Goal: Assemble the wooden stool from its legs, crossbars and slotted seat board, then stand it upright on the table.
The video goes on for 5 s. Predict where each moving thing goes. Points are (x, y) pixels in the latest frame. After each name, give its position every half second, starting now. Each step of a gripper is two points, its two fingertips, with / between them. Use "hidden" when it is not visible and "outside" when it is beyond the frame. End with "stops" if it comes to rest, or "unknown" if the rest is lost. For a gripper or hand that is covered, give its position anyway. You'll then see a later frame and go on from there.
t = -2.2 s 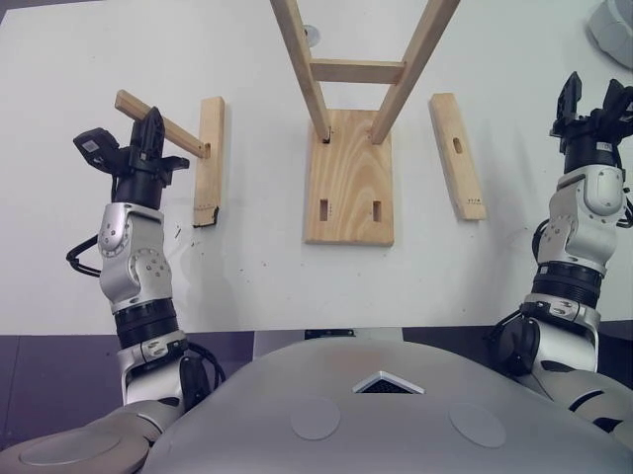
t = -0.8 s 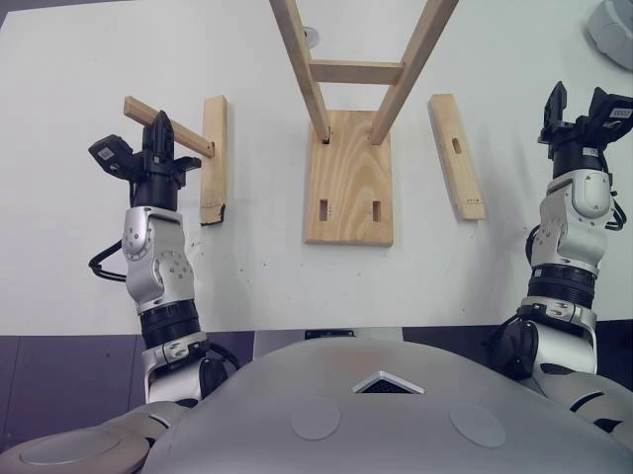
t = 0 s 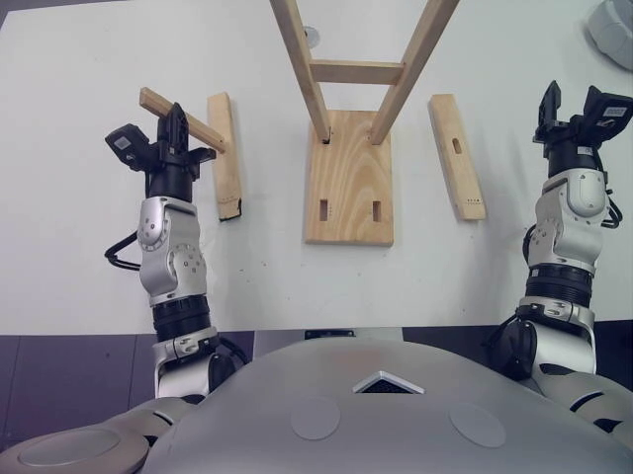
wooden leg with black-marked end: (225, 156) (225, 156) (220, 155) (216, 158) (219, 166) (222, 169) (223, 169) (225, 170) hidden hidden hidden
short wooden crossbar: (182, 120) (179, 124) (180, 121) (182, 120) (193, 128) (199, 132) (199, 132) (201, 132) hidden hidden hidden
left gripper: (177, 103)/(168, 114) (170, 109)/(163, 119) (174, 105)/(165, 115) (180, 106)/(169, 115) (195, 115)/(182, 121) (214, 138)/(184, 143) (229, 169)/(186, 171) (235, 194)/(199, 191) outside outside outside

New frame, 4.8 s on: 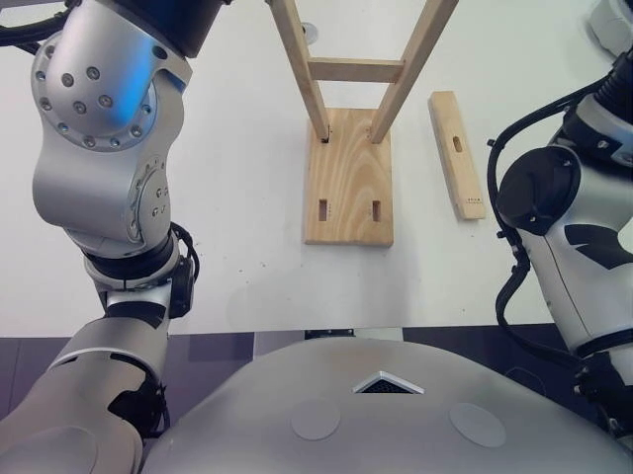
wooden leg with black-marked end: hidden hidden hidden hidden (480, 141) (479, 140) (478, 138) (500, 116) stops
short wooden crossbar: hidden hidden hidden hidden (414, 150) (412, 153) (410, 156) (425, 139) (427, 152) (424, 147) (422, 146)
slotted seat board with two fitted legs: (350, 177) (350, 177) (350, 177) (350, 177) (350, 177) (352, 177) (354, 177) (383, 160) (392, 156) (388, 152) (388, 151)
left gripper: outside outside outside outside (285, 211)/(245, 194) (299, 206)/(260, 188) (313, 201)/(274, 182) (312, 180)/(271, 163) (301, 168)/(257, 154) (292, 168)/(249, 154) (285, 163)/(242, 151)
right gripper: outside outside outside outside (503, 97)/(516, 114) (498, 95)/(513, 111) (494, 94)/(509, 108) (511, 73)/(538, 82) (509, 93)/(538, 96) outside (494, 136)/(532, 123)

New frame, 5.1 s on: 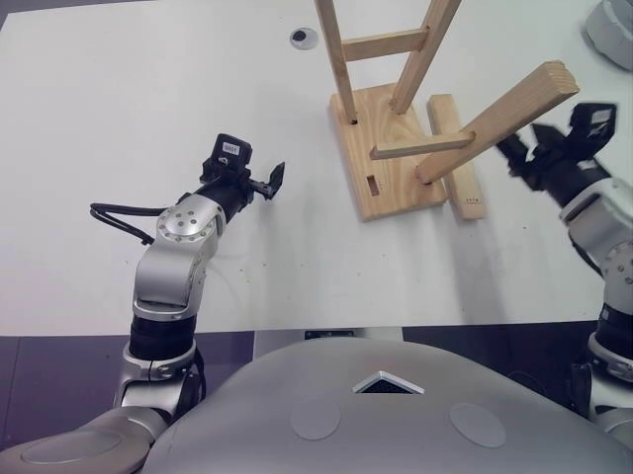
wooden leg with black-marked end: (500, 120) (501, 120) (502, 120) (503, 120) (505, 120) (505, 121) (505, 121) (491, 122) (447, 127) (444, 125) (441, 126)
short wooden crossbar: (421, 146) (422, 146) (422, 146) (423, 146) (425, 146) (425, 146) (425, 146) (412, 145) (370, 138) (367, 135) (364, 132)
wooden leg with oval slot: (458, 156) hidden hidden hidden hidden hidden (235, 20) (232, 84) (254, 129) (269, 115) (294, 104)
slotted seat board with two fitted legs: (388, 151) (388, 151) (388, 151) (388, 151) (388, 151) (388, 151) (388, 151) (383, 150) (363, 146) stops
left gripper: (284, 162)/(240, 150) outside outside outside outside outside outside (191, 18)/(181, 41) (214, 80)/(206, 96) (245, 62)/(231, 76) (292, 49)/(267, 58)
right gripper: (494, 136)/(532, 123) outside outside outside outside outside (587, 10)/(621, 0) (453, 171)/(482, 141) (403, 211)/(424, 176) (397, 211)/(419, 176) (389, 212)/(411, 176)

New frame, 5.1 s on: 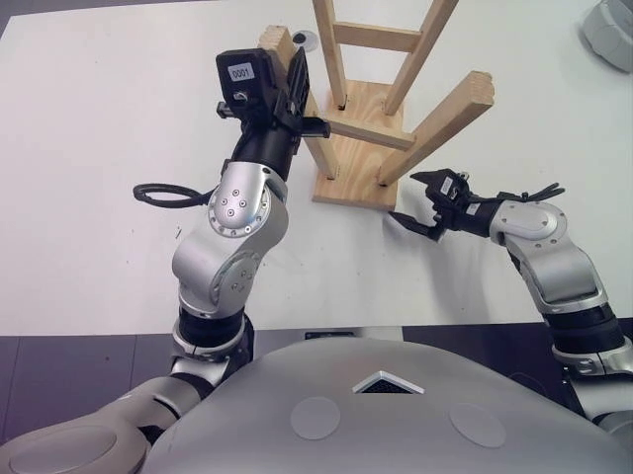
wooden leg with black-marked end: (440, 126) (437, 121) (434, 115) (433, 107) (424, 103) (417, 102) (420, 106) (408, 125) (374, 161) (343, 206) (357, 211)
short wooden crossbar: (363, 131) (362, 130) (360, 128) (362, 123) (353, 118) (345, 117) (348, 118) (341, 127) (321, 144) (314, 160) (330, 165)
wooden leg with oval slot: (299, 102) (297, 100) (295, 99) (299, 95) (291, 89) (280, 86) (283, 87) (280, 92) (266, 98) (284, 101) (304, 106)
slotted seat board with two fitted legs: (360, 144) (358, 142) (357, 139) (357, 135) (351, 131) (345, 129) (347, 130) (349, 138) (348, 156) (365, 188) (378, 194)
left gripper: (302, 46)/(274, 54) (300, 48)/(272, 56) (298, 49)/(271, 58) (304, 45)/(278, 53) outside outside outside outside (291, 163)/(274, 122) (247, 159)/(221, 125) (265, 200)/(241, 170)
right gripper: (388, 212)/(409, 176) (364, 163)/(381, 116) (341, 114)/(353, 56) (337, 38)/(355, 13) outside outside outside outside (352, 218)/(365, 179) (366, 254)/(375, 206) (448, 224)/(470, 186)

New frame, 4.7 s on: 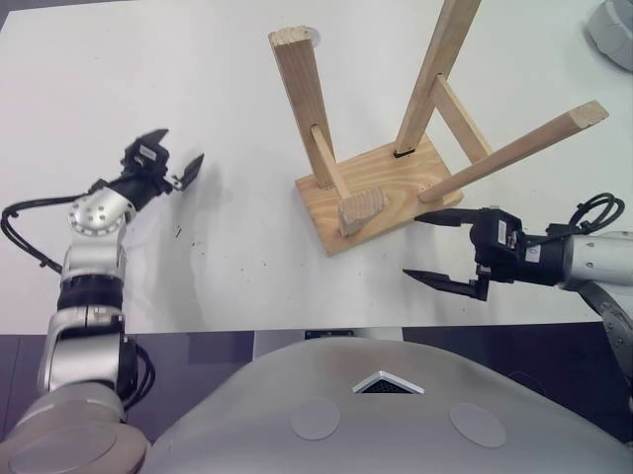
wooden leg with black-marked end: (358, 211) (356, 210) (331, 192) (305, 175) (292, 153) (297, 127) (302, 100) (304, 73) (300, 46) (302, 61) (293, 105)
short wooden crossbar: (331, 165) (328, 165) (322, 149) (315, 133) (310, 122) (309, 118) (308, 115) (306, 102) (302, 76) (306, 50) (298, 55)
wooden leg with oval slot: (306, 106) (303, 106) (306, 92) (310, 78) (312, 79) (312, 104) (312, 128) (311, 138) (307, 124) hidden hidden
slotted seat board with two fitted legs: (379, 194) (377, 194) (371, 191) (366, 189) (364, 190) (367, 195) (369, 199) (372, 190) (376, 159) (394, 78) (387, 21)
left gripper: (204, 154)/(168, 129) (306, 230)/(289, 197) (298, 222)/(279, 191) (291, 214)/(269, 186) (285, 212)/(262, 184) (281, 218)/(259, 186) (277, 224)/(256, 189) (275, 210)/(258, 176) (278, 166)/(266, 138) outside outside
right gripper: (403, 271)/(413, 218) (478, 194)/(508, 164) (463, 204)/(496, 175) (447, 214)/(484, 187) (441, 221)/(476, 191) (448, 222)/(474, 185) (455, 223)/(473, 179) (461, 208)/(475, 165) (465, 169)/(482, 137) (513, 77)/(522, 63) (525, 0)/(524, 7)

